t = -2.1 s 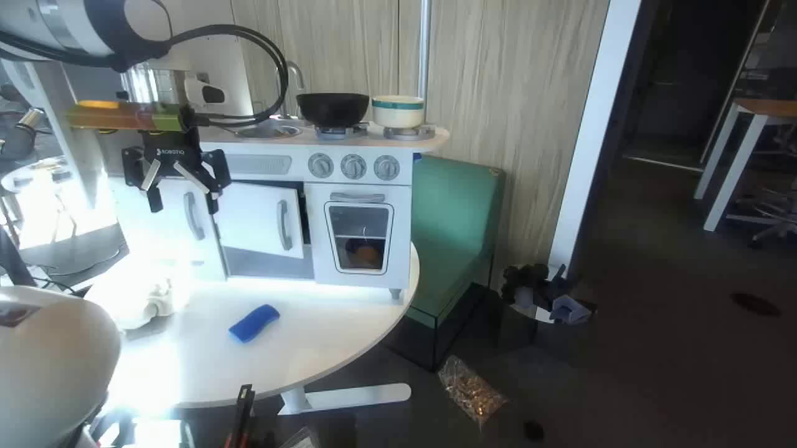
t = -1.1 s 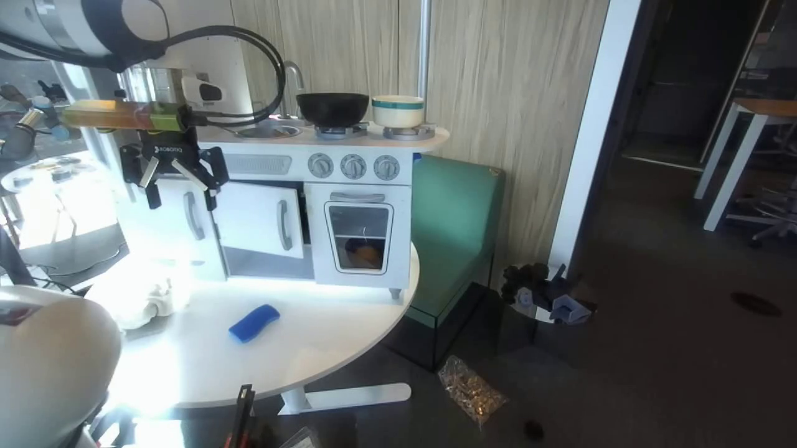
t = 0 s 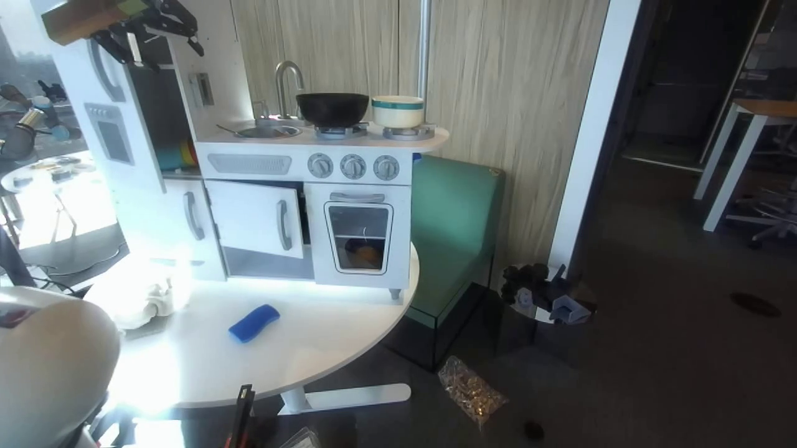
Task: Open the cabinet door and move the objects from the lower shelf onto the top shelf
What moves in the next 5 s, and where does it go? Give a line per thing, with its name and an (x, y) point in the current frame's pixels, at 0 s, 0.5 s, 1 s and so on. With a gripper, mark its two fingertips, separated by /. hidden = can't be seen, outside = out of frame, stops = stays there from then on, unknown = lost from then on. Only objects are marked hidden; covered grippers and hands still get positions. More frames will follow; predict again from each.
white cabinet door with grey handle and dispenser: (105, 88) (117, 85) (97, 90) (57, 100) (41, 101) (31, 100) (23, 98) (19, 97) (16, 94) (17, 88) (17, 87)
gripper: (198, 50)/(160, 70) (190, 42)/(149, 58) (171, 54)/(122, 63) (115, 70)/(51, 78) (85, 56)/(15, 68) (94, 69)/(39, 86) (46, 78)/outside (47, 97)/outside (33, 108)/outside (53, 107)/outside (101, 106)/(46, 118)

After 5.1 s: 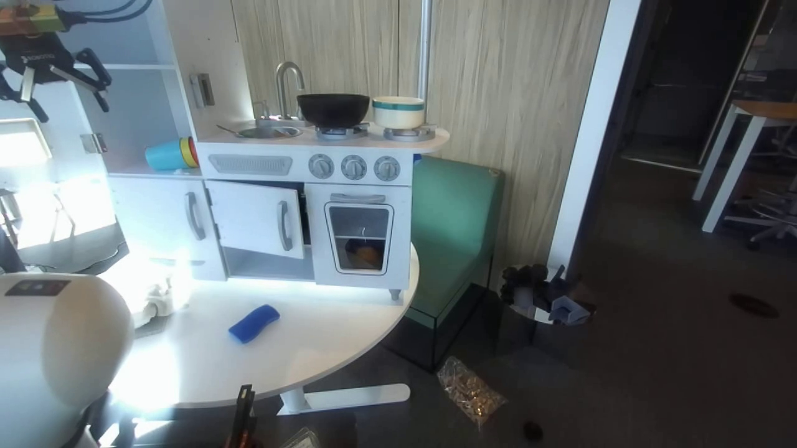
gripper: (107, 109)/(52, 120) (115, 116)/(61, 127) (99, 187)/(51, 195) (117, 187)/(81, 191) (121, 175)/(90, 171) (124, 174)/(99, 162) (125, 180)/(101, 168) (132, 191)/(117, 178) (126, 190)/(111, 177) (126, 190)/(111, 176) (93, 166)/(83, 151)

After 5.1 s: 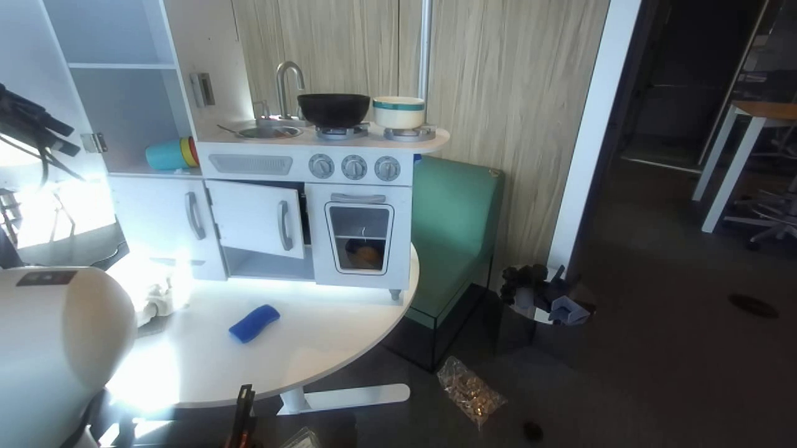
stack of colourful cups: (176, 154) (176, 154) (176, 154) (176, 154) (176, 154) (171, 153) (157, 151) (141, 148) (90, 138) (42, 97) (11, 34)
gripper: (80, 149)/(72, 133) (104, 133)/(96, 116) (143, 141)/(135, 123) (157, 151)/(150, 132) (168, 158)/(162, 140) (175, 162)/(171, 147) (170, 162)/(165, 147) (133, 157)/(127, 142) (80, 152)/(70, 138) (26, 112)/(7, 100) (12, 49)/outside

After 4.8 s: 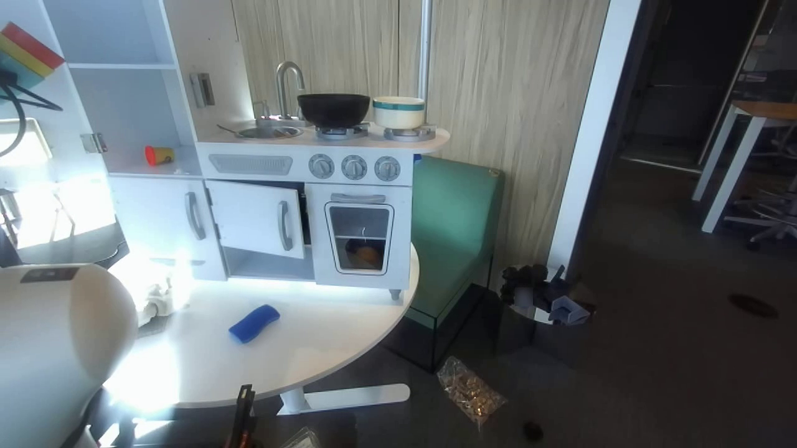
stack of colourful cups: (19, 61) (17, 14) (53, 10) (96, 16) (115, 23) (117, 25) (119, 27) stops
gripper: (15, 77)/outside (6, 1)/outside (72, 18)/(46, 15) (98, 20)/(74, 17) (122, 29)/(102, 28) (131, 33)/(114, 34) (135, 34)/(120, 35) (128, 31)/(111, 33) (96, 27)/(77, 27) (43, 36)/(28, 36) (20, 69)/outside

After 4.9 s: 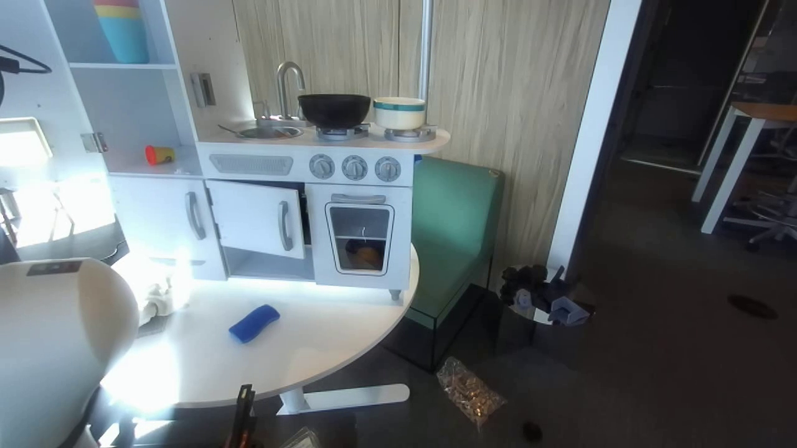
gripper: (18, 66)/outside (65, 100)/(48, 99) (78, 125)/(59, 124) (99, 145)/(74, 141) (125, 150)/(96, 147) (143, 142)/(115, 139) (162, 146)/(137, 143) (168, 151)/(142, 146) (174, 155)/(149, 150) (175, 156)/(156, 151) (173, 155)/(163, 151)

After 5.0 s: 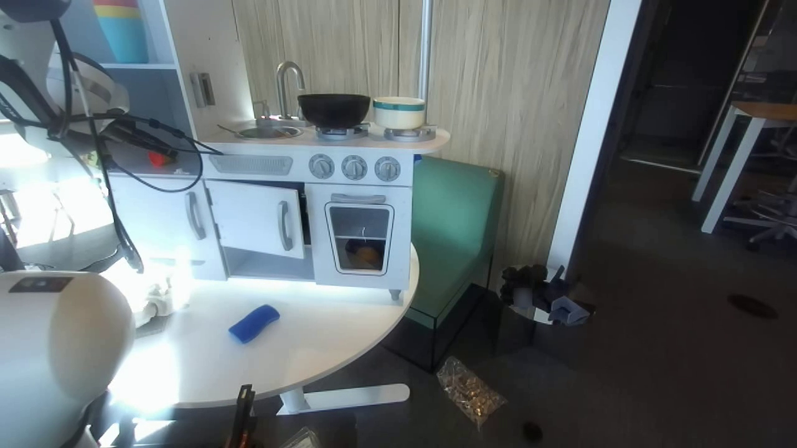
small yellow tub with red lid: (161, 157) (151, 155) (119, 151) (60, 135) (21, 112) (20, 87) (33, 61) (63, 55) (79, 43) (91, 48) (91, 44)
gripper: (173, 155)/(163, 151) (167, 150)/(158, 147) (140, 151)/(131, 148) (79, 132)/(69, 127) (31, 120)/(23, 111) (34, 94)/(31, 82) (33, 69)/(37, 55) (67, 70)/(76, 56) (79, 59)/(90, 46) (91, 65)/(104, 52) (91, 59)/(103, 46)

